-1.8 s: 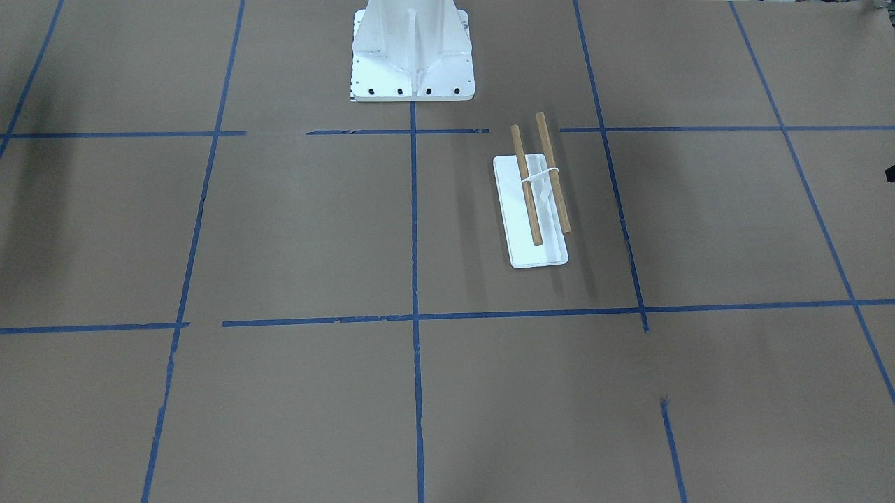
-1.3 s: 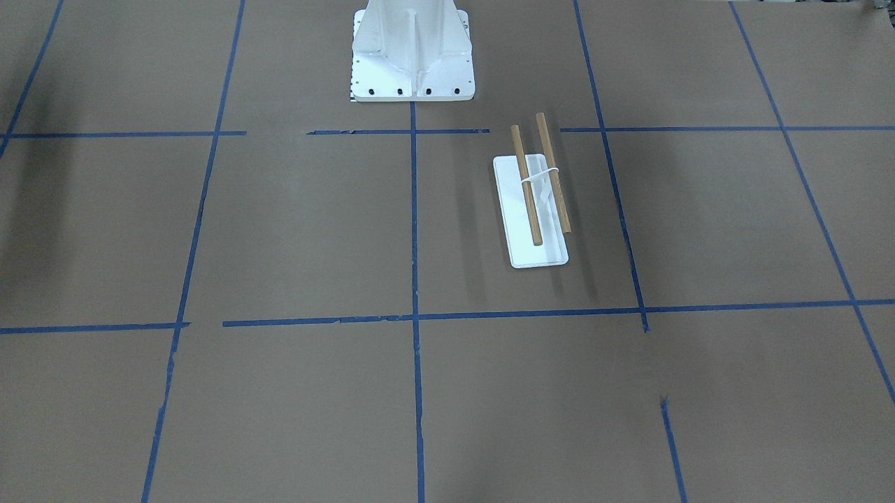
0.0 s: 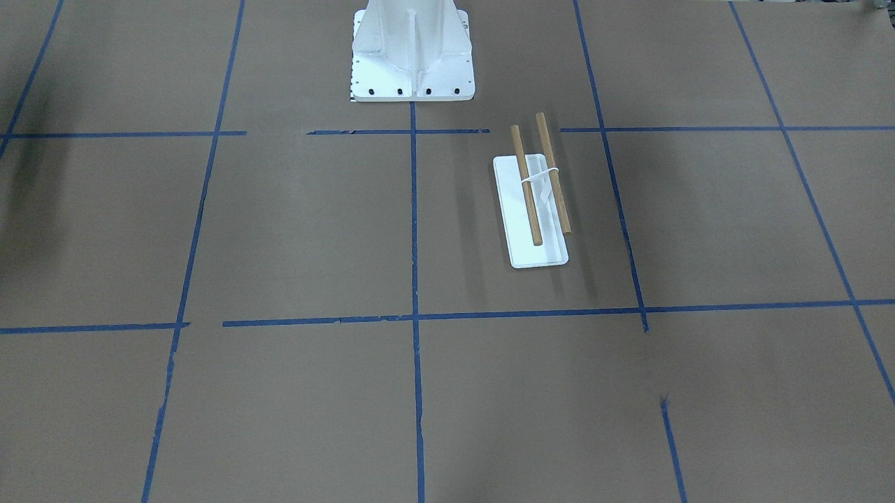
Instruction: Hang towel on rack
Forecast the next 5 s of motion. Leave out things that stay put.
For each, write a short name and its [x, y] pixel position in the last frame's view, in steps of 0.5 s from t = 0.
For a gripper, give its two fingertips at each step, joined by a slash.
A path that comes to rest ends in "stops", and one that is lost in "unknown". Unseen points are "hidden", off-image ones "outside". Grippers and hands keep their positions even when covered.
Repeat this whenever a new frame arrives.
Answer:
purple towel: hidden hidden hidden hidden hidden hidden [121, 200] [232, 191] [344, 182] [449, 173] [444, 178]
robot's left gripper: outside outside outside outside outside outside outside [854, 181]/[815, 171] [688, 167]/[652, 167] [570, 149]/[540, 164] [499, 139]/[480, 170]
robot's right gripper: outside outside outside outside outside outside [90, 184]/[87, 184] [335, 134]/[332, 135] [427, 123]/[424, 123] [444, 134]/[441, 135] [430, 144]/[427, 144]

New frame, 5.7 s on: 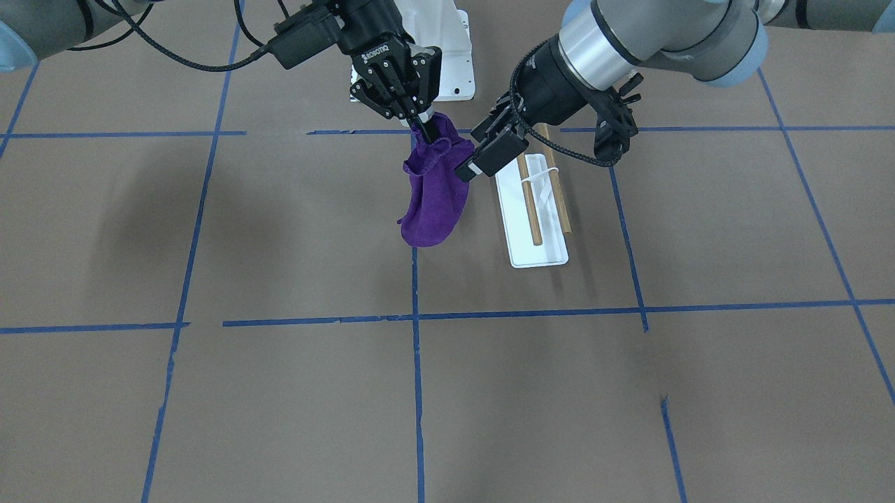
purple towel: [436, 184] [434, 184] [434, 189] [435, 194] [440, 194] [470, 185] [510, 177] [534, 178] [557, 180] [545, 184] [533, 187]
robot's left gripper: [475, 139]/[460, 174] [466, 138]/[452, 169] [453, 152]/[453, 153] [453, 153]/[453, 154] [447, 154]/[447, 155] [485, 132]/[484, 133] [555, 139]/[554, 140] [632, 152]/[631, 152] [644, 161]/[643, 162] [660, 171]/[644, 177] [709, 194]/[680, 195]
robot's right gripper: [432, 142]/[429, 143] [434, 140]/[430, 141] [433, 141]/[430, 142] [431, 138]/[402, 146] [381, 127]/[333, 141] [338, 142]/[290, 153] [329, 148]/[280, 159] [327, 150]/[278, 160] [327, 150]/[278, 160] [319, 155]/[270, 165] [251, 197]/[197, 199]

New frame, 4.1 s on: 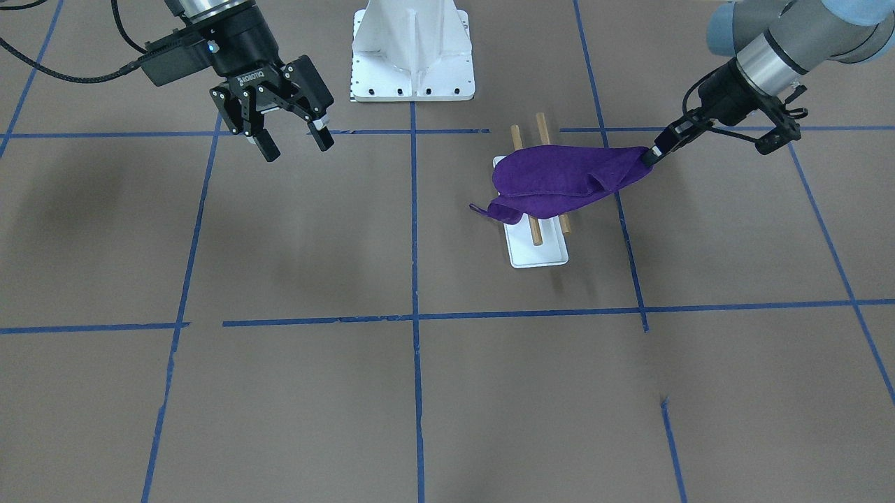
purple towel: [559, 180] [544, 184] [533, 187] stops
robot's left gripper: [645, 162]/[643, 163] [663, 171]/[645, 178] [719, 198]/[688, 198] [850, 228]/[803, 216] outside outside outside outside outside stops
robot's right gripper: [327, 150]/[278, 160] [317, 158]/[268, 166] [236, 200]/[181, 202] [75, 218]/[13, 220] outside outside outside outside outside stops

